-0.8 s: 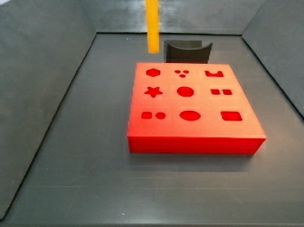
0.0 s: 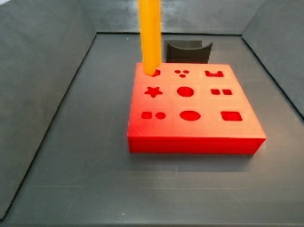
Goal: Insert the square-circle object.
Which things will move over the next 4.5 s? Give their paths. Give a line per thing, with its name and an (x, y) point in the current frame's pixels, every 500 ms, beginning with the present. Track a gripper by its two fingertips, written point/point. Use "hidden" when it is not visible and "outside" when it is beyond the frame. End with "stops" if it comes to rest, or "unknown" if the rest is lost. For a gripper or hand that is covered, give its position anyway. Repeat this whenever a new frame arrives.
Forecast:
orange two-pronged peg: (150, 19) (147, 31) (146, 41) (149, 48) (157, 49) (164, 55) (161, 71) (154, 73) (152, 79) (157, 92)
gripper: outside outside (152, 13)/(135, 7) (155, 31)/(145, 21) (158, 27)/(156, 17) (164, 39)/(163, 28) (160, 62)/(161, 49) (150, 63)/(153, 50) (146, 69)/(149, 56) (156, 85)/(158, 73)

